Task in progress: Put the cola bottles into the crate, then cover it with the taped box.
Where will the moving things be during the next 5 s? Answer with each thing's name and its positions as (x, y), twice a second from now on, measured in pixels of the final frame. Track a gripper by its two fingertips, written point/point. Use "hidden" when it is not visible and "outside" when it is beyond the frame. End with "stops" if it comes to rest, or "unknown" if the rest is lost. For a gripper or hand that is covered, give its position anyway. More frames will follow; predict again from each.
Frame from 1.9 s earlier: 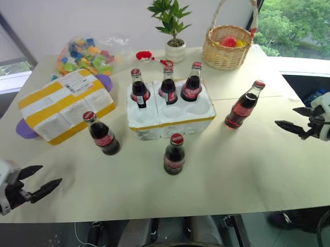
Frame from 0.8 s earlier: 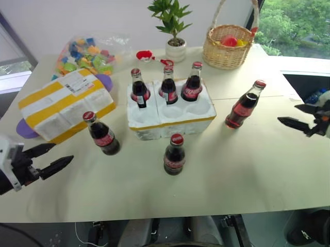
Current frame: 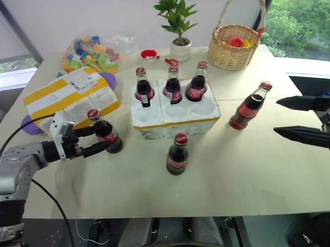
glass cola bottle: (107, 134) (107, 134) (96, 100) (132, 92) (145, 104) (147, 107) (147, 107) (146, 107) stops
glass cola bottle: (177, 156) (177, 156) (177, 156) (177, 156) (178, 154) (178, 154) (178, 154) (180, 153) (186, 136) (188, 83) (180, 96)
left gripper: (101, 128)/(113, 142) (107, 132)/(122, 144) (102, 102)/(118, 117) (133, 93)/(146, 110) (145, 99)/(155, 121) (122, 105)/(123, 131) (120, 123)/(117, 151) (128, 131)/(126, 159) (129, 126)/(129, 154) (132, 120)/(132, 147) (133, 112)/(137, 138)
right gripper: (276, 102)/(273, 129) (272, 102)/(268, 128) (260, 112)/(256, 138) (245, 120)/(239, 144) (241, 120)/(233, 143) (220, 130)/(216, 155) (194, 139)/(193, 165) (177, 143)/(173, 168) (175, 129)/(172, 146) (178, 81)/(171, 92) (174, 90)/(165, 103)

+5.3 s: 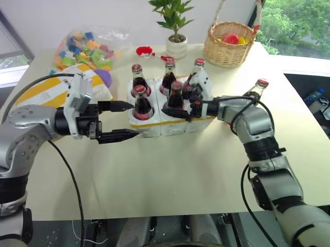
glass cola bottle: (143, 108) (145, 107) (145, 107) (145, 107) (144, 107) (144, 107) (145, 107) (145, 107) (146, 107) (149, 107) (150, 107)
glass cola bottle: (245, 105) (248, 105) (248, 105) (249, 105) (253, 86) (233, 82) (208, 95) (203, 102) (205, 102) (208, 102) (209, 102)
white foam box with yellow tape: (65, 101) (68, 100) (68, 100) (68, 100) (67, 100) (67, 100) (68, 100) (68, 100) (69, 100) (72, 99) (74, 97)
left gripper: (134, 107)/(140, 133) (141, 103)/(145, 130) (146, 103)/(149, 129) (147, 103)/(150, 129) (146, 103)/(149, 129) (144, 102)/(148, 128) (141, 102)/(146, 128) (101, 112)/(112, 136) (33, 122)/(53, 141) (19, 117)/(37, 131) (31, 113)/(41, 122)
right gripper: (172, 96)/(161, 110) (221, 110)/(206, 122) (259, 116)/(239, 120) (254, 104)/(237, 107) (246, 84)/(233, 87) (226, 82)/(213, 86) (205, 91)/(192, 100) (221, 85)/(209, 100) (241, 82)/(234, 103) (236, 90)/(234, 118) (244, 93)/(242, 122)

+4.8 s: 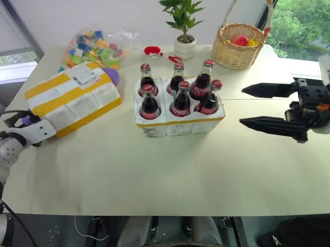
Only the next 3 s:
white foam box with yellow tape: (73, 98) (75, 96) (82, 62) (129, 10) (175, 55) (181, 72) (181, 85)
left gripper: (28, 114)/(42, 126) (34, 113)/(40, 117) (31, 67)/(36, 72) (53, 12)/(59, 21) (106, 59)/(110, 66) (110, 78)/(116, 95) (105, 95)/(113, 121)
right gripper: (241, 91)/(239, 120) (247, 96)/(245, 125) (248, 102)/(244, 129) (244, 99)/(240, 125) (246, 99)/(241, 123) (250, 102)/(243, 125) (253, 105)/(245, 127)

